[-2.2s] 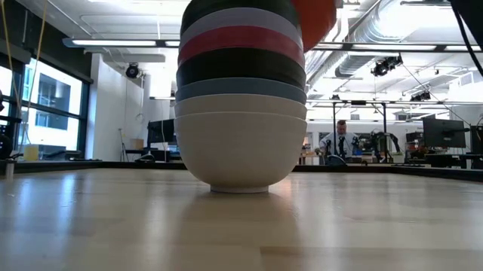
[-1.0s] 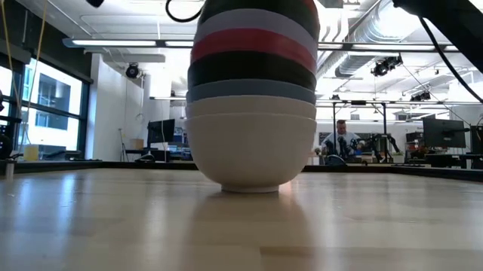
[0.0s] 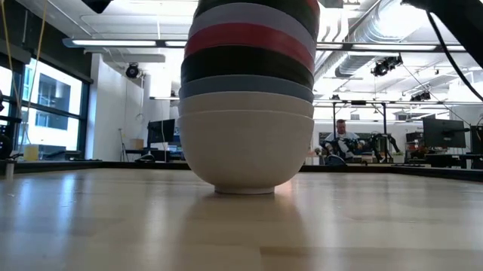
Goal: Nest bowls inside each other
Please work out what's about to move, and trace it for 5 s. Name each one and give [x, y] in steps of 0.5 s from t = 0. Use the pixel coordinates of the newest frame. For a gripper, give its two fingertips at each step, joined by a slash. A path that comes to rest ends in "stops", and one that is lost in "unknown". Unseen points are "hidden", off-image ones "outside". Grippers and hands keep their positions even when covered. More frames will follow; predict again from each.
robot's right gripper: [254, 28]/[253, 39] outside [228, 9]/[228, 9] [210, 6]/[210, 6] [211, 17]/[211, 17] outside outside outside outside outside outside

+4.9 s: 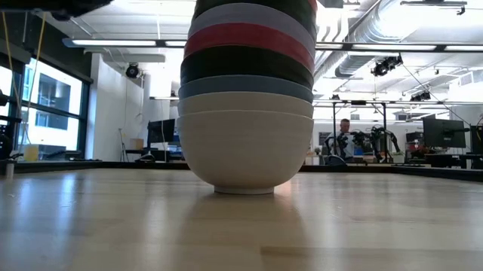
robot's left gripper: outside [118, 16]/[125, 11] [120, 15]/[125, 7] [132, 17]/[128, 5] [136, 28]/[125, 15] [129, 18]/[112, 1] [132, 24]/[121, 11] [135, 21]/[127, 11] [138, 48]/[131, 40] [138, 68]/[132, 63] [135, 76]/[127, 72]

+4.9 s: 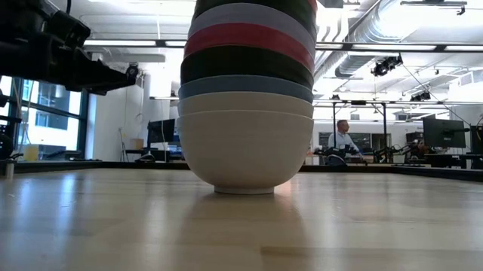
robot's left gripper: [137, 72]/[129, 68] [131, 69]/[119, 61] [135, 50]/[125, 41] [135, 58]/[125, 50] [116, 5]/outside outside [134, 31]/[124, 18] [138, 54]/[131, 43] [136, 65]/[129, 55] [134, 77]/[126, 68] [133, 81]/[125, 72]

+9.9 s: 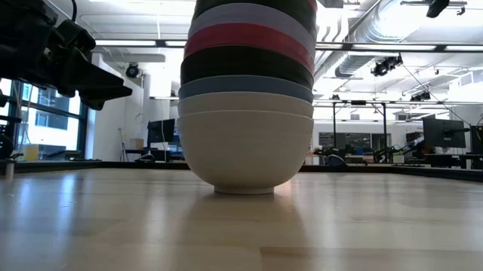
robot's right gripper: outside outside outside outside outside outside outside outside [387, 9]/[385, 12] [382, 40]/[382, 40] [391, 58]/[391, 58]

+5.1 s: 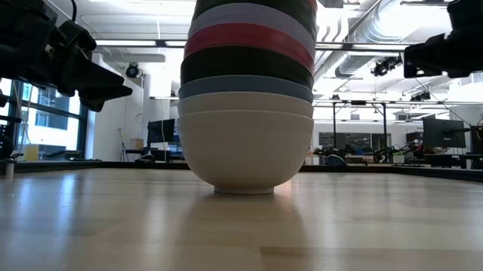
robot's right gripper: [403, 58]/[402, 58] [407, 64]/[406, 65] [383, 75]/[383, 75] [397, 67]/[397, 67] [378, 68]/[378, 68] [380, 67]/[380, 67] [380, 67]/[380, 67] [383, 73]/[383, 74] [383, 73]/[383, 74] [388, 48]/[388, 48] [400, 37]/[400, 37]

